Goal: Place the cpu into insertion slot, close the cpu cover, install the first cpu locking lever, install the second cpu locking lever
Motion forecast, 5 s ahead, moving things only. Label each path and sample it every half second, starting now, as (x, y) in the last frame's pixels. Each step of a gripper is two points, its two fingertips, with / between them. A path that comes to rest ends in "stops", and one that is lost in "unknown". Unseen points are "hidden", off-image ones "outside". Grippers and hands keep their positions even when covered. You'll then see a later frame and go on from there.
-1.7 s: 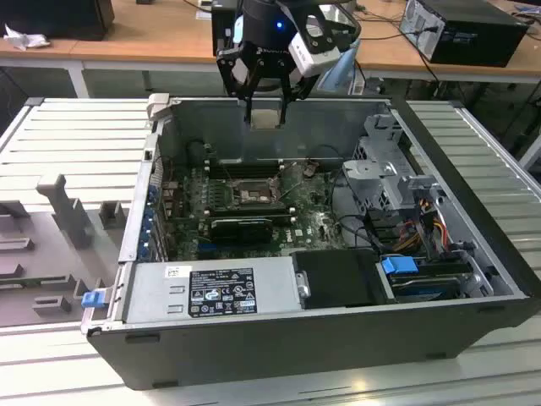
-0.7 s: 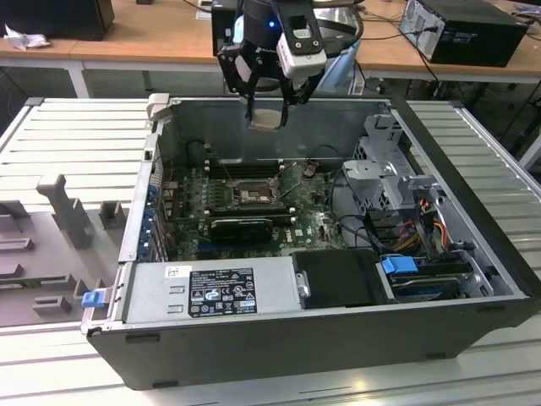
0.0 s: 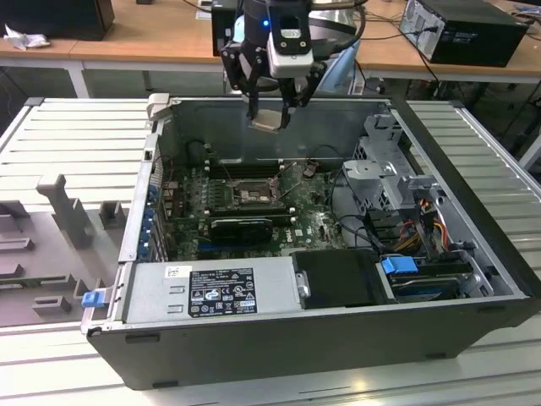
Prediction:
gripper: (282, 126)/(256, 118) (283, 127)/(257, 118) (283, 128)/(258, 118) (283, 128)/(259, 118) (283, 129)/(260, 118) (283, 130)/(261, 118) (283, 131)/(262, 118) (283, 132)/(264, 118) stops

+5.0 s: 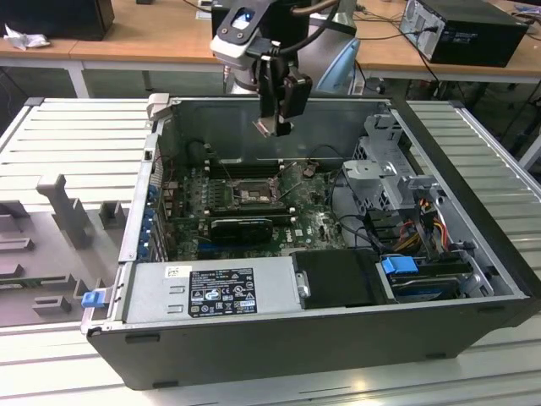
square silver CPU chip: (273, 125) (274, 126) (274, 127) (273, 128) (271, 130) (268, 136) (266, 144) (265, 148) (263, 152) (262, 156) (261, 159)
gripper: (281, 135)/(268, 119) (279, 136)/(269, 120) (278, 137)/(270, 120) (276, 138)/(272, 121) (274, 139)/(272, 123) (269, 147)/(267, 130) (267, 154)/(265, 137) (266, 158)/(263, 141) (264, 161)/(261, 145) (263, 163)/(260, 147) (262, 170)/(259, 154)

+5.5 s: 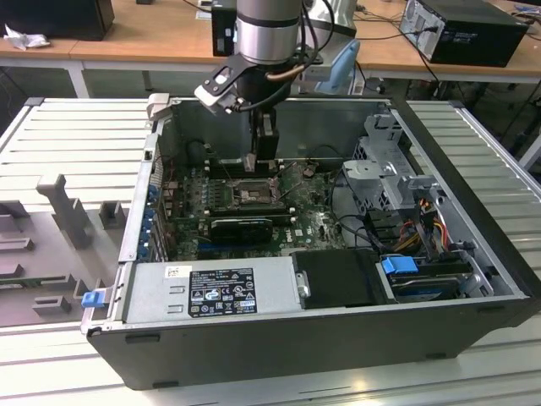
square silver CPU chip: (260, 162) (258, 168) (257, 174) (255, 179) (255, 184) (255, 186) (254, 189) stops
gripper: (261, 172)/(258, 156) (259, 175)/(256, 159) (258, 182)/(255, 165) (257, 188)/(254, 171) (258, 193)/(255, 176) (256, 196)/(255, 179) (255, 199)/(253, 182) stops

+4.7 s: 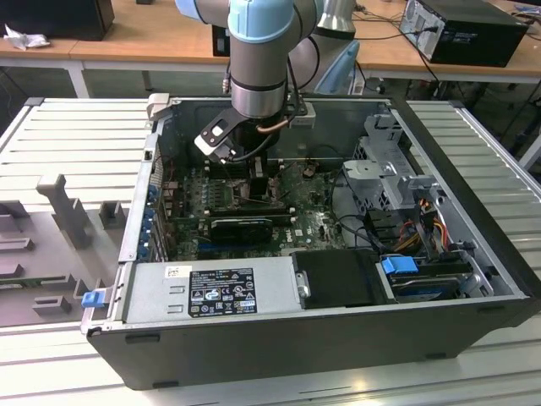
gripper: (255, 202)/(253, 186) (255, 203)/(253, 184) (255, 201)/(253, 182) (254, 192)/(254, 188) (254, 189)/(254, 188) (254, 188)/(254, 187) (254, 187)/(254, 186) (254, 186)/(254, 185) (255, 182)/(255, 182) (255, 177)/(255, 177) (262, 178)/(262, 178)

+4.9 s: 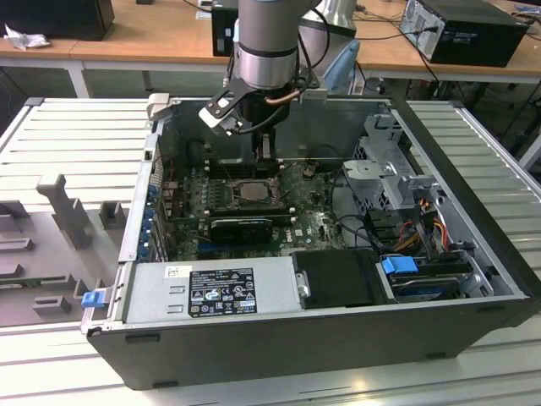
metal CPU cover frame: (288, 180) (288, 180) (288, 180) (288, 180) (288, 180) (288, 180) (288, 180) (288, 180) (285, 181) (276, 184) (268, 187)
gripper: (261, 178)/(261, 178) (265, 165)/(265, 165) (283, 166)/(283, 166) (288, 171)/(288, 171) (291, 170)/(291, 170) (298, 169)/(298, 169) (303, 169)/(302, 168) (309, 169)/(309, 168) (307, 174)/(307, 174) (295, 174)/(295, 174) (272, 176)/(272, 176)

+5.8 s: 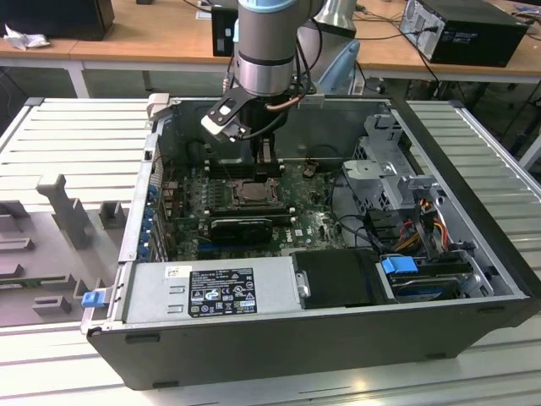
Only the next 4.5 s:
gripper: (260, 182)/(260, 182) (259, 182)/(259, 182) (258, 182)/(258, 182) (258, 178)/(258, 178) (259, 173)/(258, 173) (259, 167)/(259, 167) stops

